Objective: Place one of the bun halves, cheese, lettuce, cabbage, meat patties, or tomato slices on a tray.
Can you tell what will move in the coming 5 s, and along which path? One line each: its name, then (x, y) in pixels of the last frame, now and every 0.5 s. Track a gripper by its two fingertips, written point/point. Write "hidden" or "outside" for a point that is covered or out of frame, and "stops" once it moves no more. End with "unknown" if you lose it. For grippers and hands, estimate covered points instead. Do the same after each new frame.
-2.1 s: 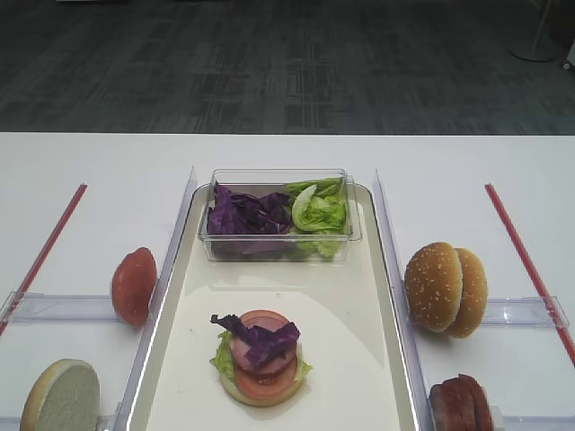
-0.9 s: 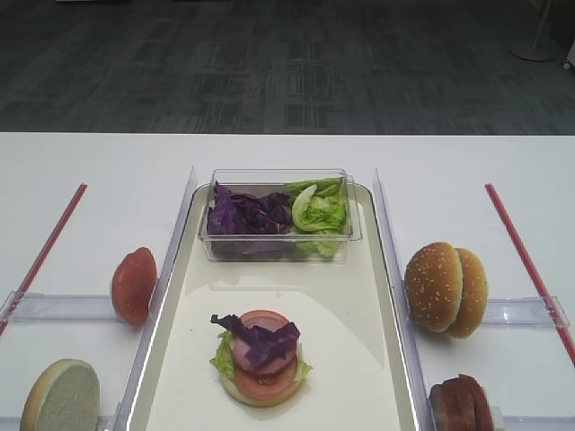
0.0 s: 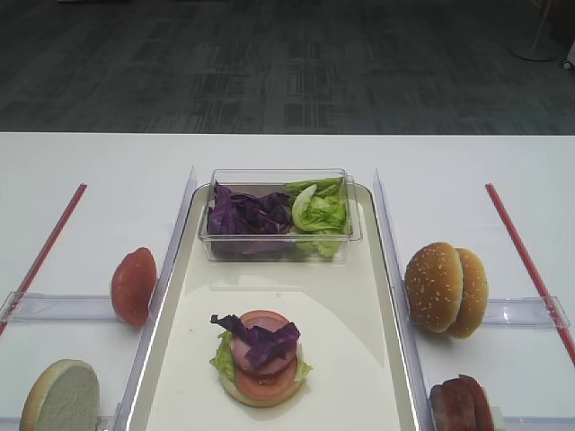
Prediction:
robot's right gripper: outside outside outside outside (561, 319)/outside (527, 278)/(573, 288) (495, 263)/(538, 271) (479, 272)/(521, 280) (454, 261)/(493, 268) (436, 256)/(473, 263) (430, 267)/(465, 273)

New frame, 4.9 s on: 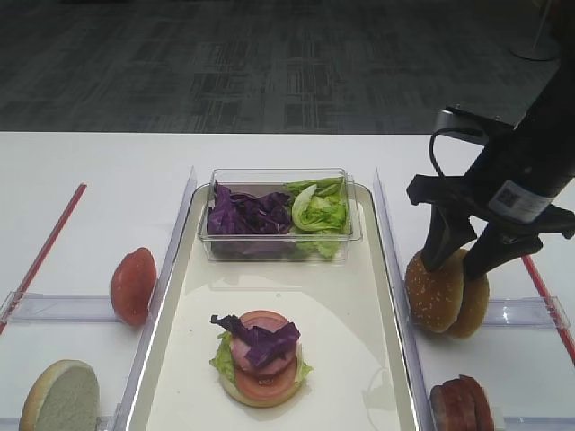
sesame top bun: (434, 287) (434, 287) (433, 287) (432, 287) (432, 287) (431, 287) (431, 286) (432, 282) (433, 273) (435, 259) (437, 245)
robot's right gripper: (431, 263)/(466, 269) (420, 262)/(453, 268) (416, 273)/(449, 280) (419, 271)/(443, 276) (421, 272)/(442, 276) (423, 272)/(441, 276) (425, 273)/(439, 276) (425, 273)/(439, 276) (413, 259)/(427, 263) (413, 251)/(426, 255) (428, 231)/(443, 235)

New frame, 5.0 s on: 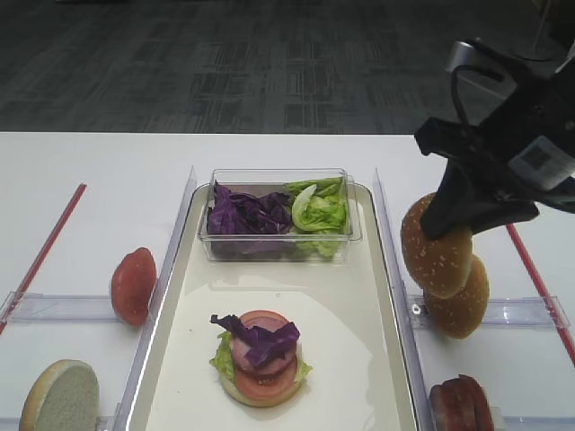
sesame top bun: (437, 245) (410, 301) (373, 306) (355, 284) (342, 282) (328, 280) (322, 274) (321, 267) (319, 259) (319, 257) (312, 260)
robot's right gripper: (428, 231)/(443, 235) (402, 289)/(416, 295) (370, 292)/(381, 300) (357, 265)/(367, 275) (342, 266)/(351, 277) (331, 253)/(338, 266) (327, 245)/(333, 258) (327, 243)/(333, 256) (326, 239)/(332, 252) (326, 235)/(332, 248) (312, 245)/(319, 258)

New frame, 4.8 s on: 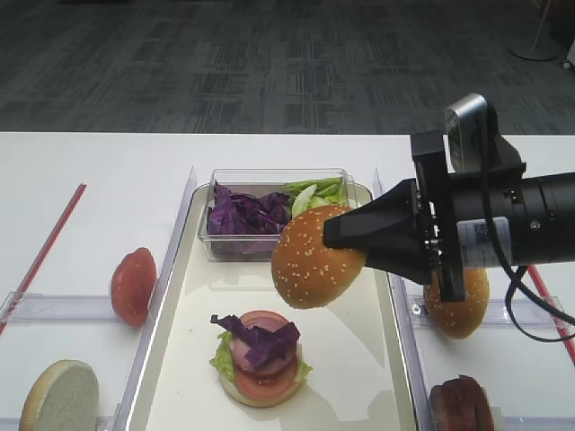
sesame top bun: (319, 257) (301, 264) (296, 269) (292, 261) (275, 265) (252, 291) (247, 317) (250, 328) (261, 326) (263, 323) (261, 328)
robot's right gripper: (326, 235)/(332, 248) (304, 246)/(310, 259) (302, 254)/(308, 267) (298, 234)/(303, 247) (289, 245)/(295, 258) (248, 269)/(256, 281) (250, 298)/(257, 309) (253, 313)/(260, 323) (267, 303)/(274, 313) (267, 304)/(274, 314) (268, 307)/(275, 319)

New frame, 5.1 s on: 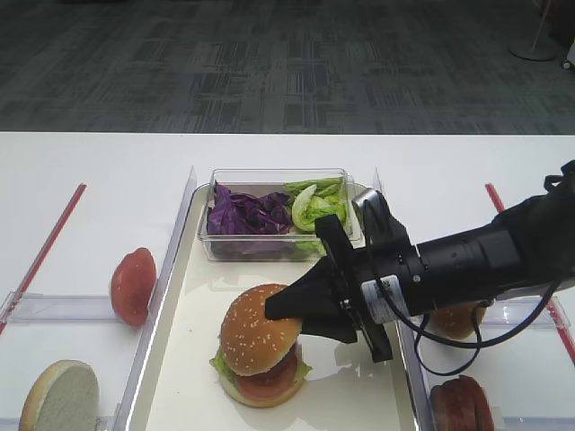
sesame top bun: (261, 330) (268, 337) (270, 337) (272, 336) (266, 337) stops
robot's right gripper: (269, 311)/(276, 323) (261, 300)/(283, 338) (261, 308)/(285, 347) (264, 318)/(291, 355) (274, 335)/(306, 367) (280, 341)/(315, 370) (284, 328)/(318, 352) (288, 320)/(322, 342) (298, 288)/(335, 306) (336, 269)/(377, 276) (415, 250)/(457, 255)

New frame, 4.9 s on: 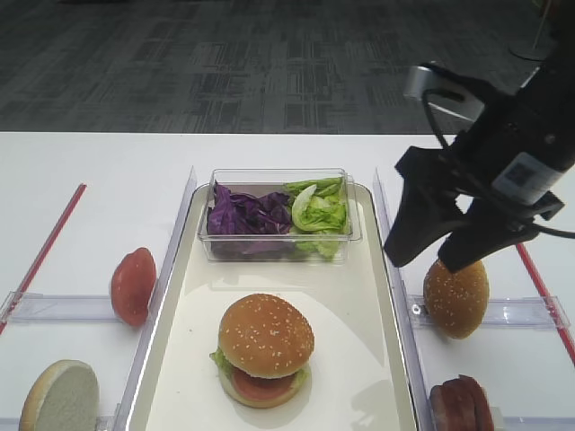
robot's right gripper: (398, 258)/(439, 263) (525, 232)/outside outside outside outside outside outside outside outside outside outside

